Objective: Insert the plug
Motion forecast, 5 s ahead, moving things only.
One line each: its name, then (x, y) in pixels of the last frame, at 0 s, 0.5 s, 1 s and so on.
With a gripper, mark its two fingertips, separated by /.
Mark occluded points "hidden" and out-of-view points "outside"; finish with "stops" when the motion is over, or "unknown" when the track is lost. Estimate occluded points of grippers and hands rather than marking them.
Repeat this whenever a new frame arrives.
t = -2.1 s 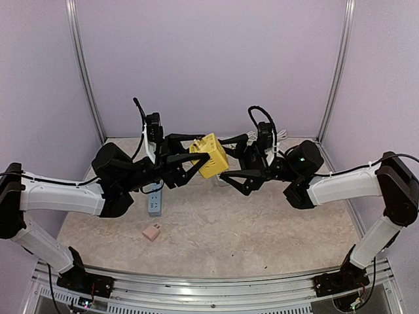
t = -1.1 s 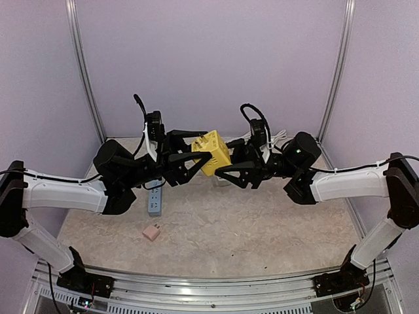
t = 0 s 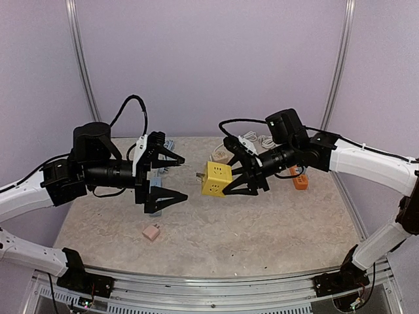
yellow cube socket adapter: (217, 179) (216, 188) (214, 191) (215, 185) (215, 175) (217, 175) (218, 174) (218, 173) (219, 173) (217, 174) (219, 170)
robot's left gripper: (184, 161)/(186, 197) (201, 176)/(201, 208) (209, 187)/(209, 209) (211, 187)/(212, 205) (213, 173)/(213, 194) (217, 172)/(216, 193) (217, 171)/(217, 192) (217, 171)/(217, 191) (217, 171)/(218, 191) (216, 169)/(217, 189) (187, 163)/(199, 190)
robot's right gripper: (224, 191)/(221, 175) (224, 203)/(219, 186) (222, 203)/(217, 186) (224, 203)/(219, 181) (230, 201)/(223, 166) (231, 187)/(223, 156) (227, 186)/(220, 159) (224, 187)/(217, 163) (224, 186)/(217, 161) (220, 183)/(214, 163) (222, 183)/(217, 165)

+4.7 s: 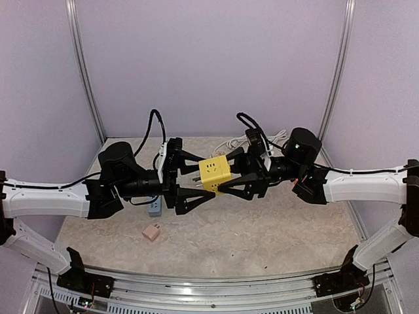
yellow cube socket adapter: (215, 175) (222, 166) (226, 161) (229, 158) (223, 147) (217, 153) (209, 161) (197, 179) (191, 189) stops
light blue power strip: (155, 196) (155, 196) (155, 196) (158, 196) (175, 198) (188, 203) stops
robot's left gripper: (210, 164)/(214, 194) (155, 158)/(179, 166) (138, 186)/(162, 181) (148, 195)/(162, 193) (172, 196)/(183, 196) (177, 202)/(199, 204) (145, 190)/(172, 186) (114, 197)/(139, 186) (111, 199)/(136, 187) stops
robot's right gripper: (219, 186)/(213, 166) (223, 173)/(222, 157) (225, 167)/(228, 153) (227, 165)/(231, 150) (220, 152)/(226, 138) (215, 157)/(222, 145) (203, 169)/(208, 156) (190, 194)/(191, 180) (192, 197)/(192, 182) (187, 199)/(187, 185) (190, 197)/(191, 183)

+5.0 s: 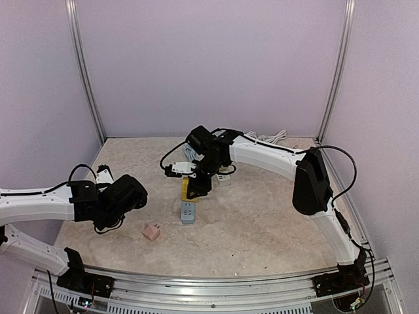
yellow cube socket adapter: (190, 189) (190, 189) (190, 189) (191, 190) (192, 196) (192, 202) (191, 204) stops
light blue power strip: (189, 203) (189, 202) (189, 201) (190, 203) (192, 208) (192, 214) stops
robot's left gripper: (111, 202)/(136, 189) (109, 203)/(134, 190) (109, 204)/(134, 190) (110, 206)/(135, 192) (110, 207)/(135, 194) (103, 209)/(127, 195) (105, 212)/(128, 198) (106, 213)/(130, 200) stops
robot's right gripper: (190, 197)/(191, 183) (190, 196)/(191, 183) (191, 196)/(191, 183) (191, 200)/(192, 187) (193, 206)/(194, 192) (192, 217)/(192, 202) (192, 216)/(193, 202) (193, 218)/(193, 204) (192, 218)/(193, 204) (191, 215)/(192, 201) (190, 223)/(191, 200)

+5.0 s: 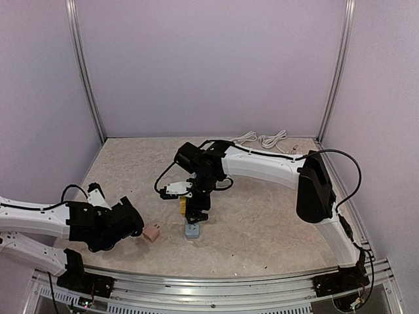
robot's left gripper: (105, 215)/(128, 202) (104, 217)/(128, 203) (104, 219)/(127, 205) (102, 221)/(125, 207) (101, 222)/(124, 207) stops
robot's right gripper: (190, 224)/(191, 200) (192, 221)/(193, 197) (194, 222)/(193, 198) (188, 214)/(187, 194) (189, 212)/(188, 196) (191, 207)/(191, 193) (192, 206)/(192, 193) (191, 209)/(191, 196) (191, 209)/(191, 196) (198, 215)/(200, 198) (199, 215)/(202, 193)

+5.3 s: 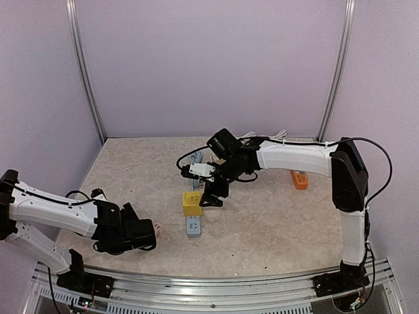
pink charger plug: (151, 232) (151, 232) (151, 232) (151, 232) (151, 232) (152, 233) hidden hidden (172, 175) (185, 163) (189, 164)
robot's left gripper: (101, 222)/(126, 208) (116, 227)/(141, 221) (135, 217)/(160, 218) (150, 219)/(172, 225) (149, 224)/(170, 231) (146, 230)/(165, 235) (153, 233)/(163, 235) (159, 202)/(168, 204) (173, 170)/(179, 172) (186, 160)/(190, 161) (189, 158)/(191, 158)
robot's right gripper: (202, 205)/(205, 181) (212, 186)/(221, 160) (221, 178)/(236, 153) (223, 177)/(238, 153) (224, 177)/(239, 152) (224, 178)/(238, 153) (223, 177)/(237, 153) (221, 193)/(231, 167) (208, 198)/(219, 165) (189, 189)/(207, 159) (188, 189)/(202, 166)

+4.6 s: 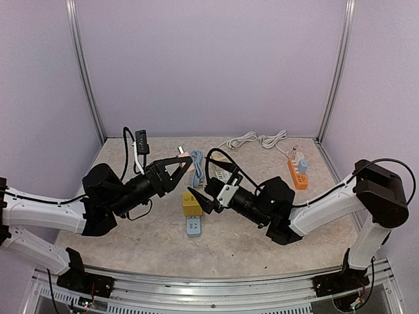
pink charger plug: (186, 161) (190, 165) (192, 166) (191, 164) (191, 164) (192, 165) (191, 162) (193, 161) (194, 160) (195, 157) (213, 139)
robot's left gripper: (187, 158)/(190, 159) (191, 160)/(193, 160) (196, 165)/(197, 164) (194, 164)/(195, 162) (192, 163)/(194, 162) (194, 161)/(195, 162) (194, 160)/(195, 161) (196, 158)/(196, 158) (198, 159)/(199, 160) (197, 157)/(198, 158) (167, 152)/(171, 152)
robot's right gripper: (188, 188)/(206, 159) (187, 188)/(202, 166) (188, 184)/(199, 168) (188, 180)/(198, 167) (186, 178)/(203, 158) (191, 162)/(210, 142) (193, 179)/(209, 158) (188, 179)/(204, 159) (189, 174)/(200, 161) (192, 169)/(199, 161) (214, 148)/(223, 141)

